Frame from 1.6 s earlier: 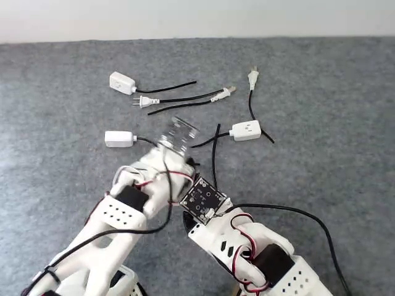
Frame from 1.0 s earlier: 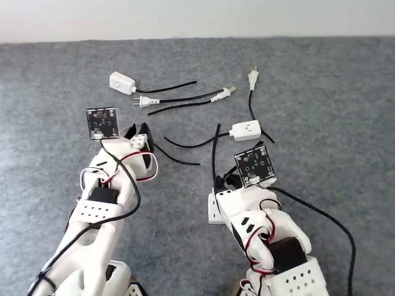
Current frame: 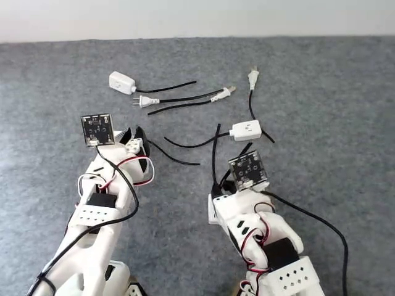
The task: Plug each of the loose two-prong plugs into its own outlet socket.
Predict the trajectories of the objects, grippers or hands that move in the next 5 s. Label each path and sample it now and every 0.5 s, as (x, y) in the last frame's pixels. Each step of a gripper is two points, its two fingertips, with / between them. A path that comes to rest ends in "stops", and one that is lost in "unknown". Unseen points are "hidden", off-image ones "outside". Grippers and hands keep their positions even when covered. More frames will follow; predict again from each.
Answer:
white socket with plug inserted: (217, 208) (217, 208) (217, 208) (217, 208) (217, 208) (217, 208) (217, 208) (210, 212) (206, 215) (210, 212) (252, 189)
right gripper: (215, 185)/(230, 181) (214, 189)/(229, 184) (213, 193)/(228, 186) (214, 196)/(228, 188) (215, 199)/(228, 189) (209, 199)/(223, 189) (216, 205)/(228, 199) (211, 210)/(223, 203) (207, 213)/(218, 206) (209, 210)/(220, 204) (257, 188)/(269, 187)

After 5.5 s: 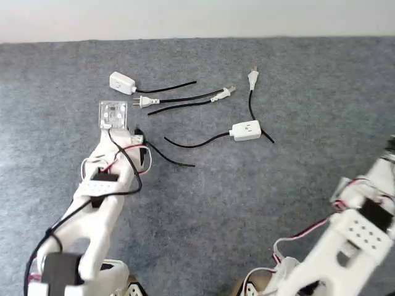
white socket with plug inserted: (344, 192) hidden hidden hidden hidden (388, 220) stops
white outlet socket: (123, 83) (123, 83) (123, 83) (123, 83) (123, 83) (123, 83) (124, 84) (130, 89) (132, 94) (134, 99) (126, 89)
white two-prong plug: (147, 102) (147, 102) (147, 102) (147, 102) (147, 102) (147, 102) (147, 102) (146, 103) (144, 109) (142, 115) (140, 113)
left gripper: (127, 129)/(138, 128) (126, 129)/(138, 128) (121, 128)/(138, 125) (115, 126)/(137, 122) (107, 114)/(127, 108) (107, 100)/(125, 92) (119, 91)/(135, 83) (125, 97)/(142, 90) (128, 100)/(143, 94) (131, 103)/(144, 97) (123, 94)/(137, 89)
right gripper: (346, 191)/(356, 198) outside outside outside outside (342, 190)/(369, 205) (296, 184)/(334, 192) (292, 184)/(330, 190) (291, 184)/(328, 190) stops

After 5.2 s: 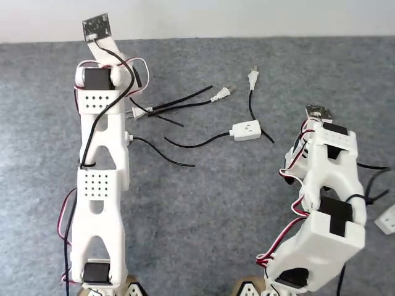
white outlet socket: (123, 85) (123, 82) (135, 127) (165, 168) (193, 191) (201, 200) (200, 197) (198, 187) (192, 175) (190, 170) (189, 169)
left gripper: (120, 91)/(134, 85) (119, 87)/(133, 82) (134, 134)/(148, 131) (164, 172)/(178, 170) (188, 193)/(211, 191) (195, 197)/(227, 197) (194, 188)/(223, 195) (205, 178)/(226, 184) (200, 171)/(218, 176) (185, 163)/(204, 167) (179, 163)/(200, 164)

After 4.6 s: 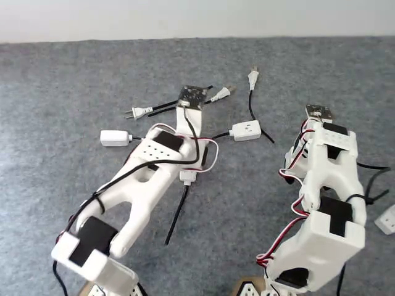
white outlet socket: (189, 169) (189, 169) (189, 169) (189, 169) (184, 172) (177, 185) (179, 198) (190, 196) (198, 189) (203, 183) (202, 184)
left gripper: (181, 162)/(201, 165) (178, 164)/(199, 163) (177, 167)/(203, 165) (178, 175)/(202, 173) (175, 178)/(194, 177) (168, 190)/(186, 190) (170, 203)/(188, 203) (181, 201)/(200, 201) (189, 194)/(208, 194) (194, 188)/(215, 188) (188, 182)/(224, 180)

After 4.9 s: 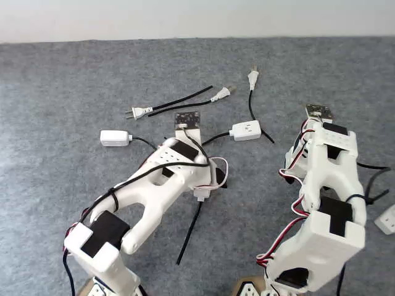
white two-prong plug: (139, 112) (139, 112) (139, 112) (139, 112) (139, 112) (139, 112) (138, 113) (129, 116) (124, 120) (125, 117) (127, 136)
white two-prong plug: (223, 94) (223, 94) (223, 94) (223, 94) (223, 94) (223, 94) (220, 91) (210, 81) (212, 85) stops
left gripper: (190, 186)/(225, 186) (173, 165)/(212, 160) (138, 143)/(177, 139) (139, 123)/(173, 122) (133, 112)/(157, 119) (134, 107)/(152, 118) (138, 108)/(151, 119) (133, 110)/(139, 115) (128, 110)/(134, 113) (126, 107)/(132, 108) (128, 123)/(135, 123)

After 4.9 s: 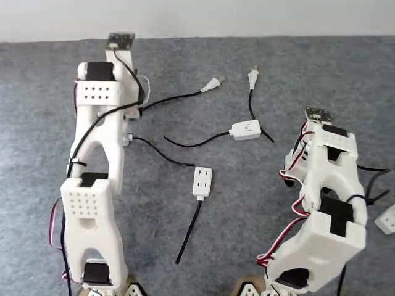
white two-prong plug: (126, 131) (133, 155) (141, 179) (147, 190) (151, 193) (154, 194) (154, 194) (154, 194) (154, 194) (154, 194) (149, 194)
left gripper: (127, 118)/(133, 118) (133, 142)/(140, 142) (140, 166)/(147, 166) (138, 173)/(150, 173) (131, 170)/(150, 168) (115, 176)/(140, 172) (92, 188)/(115, 179) (78, 186)/(97, 176) (68, 188)/(85, 175) stops
right gripper: (289, 185)/(326, 191) (289, 185)/(326, 191) (289, 185)/(326, 191) (289, 185)/(326, 191) (289, 185)/(326, 191) (280, 186)/(318, 191) (232, 187)/(267, 185) (162, 190)/(193, 180) (145, 190)/(170, 186) (137, 186)/(160, 181) (140, 191)/(156, 186)

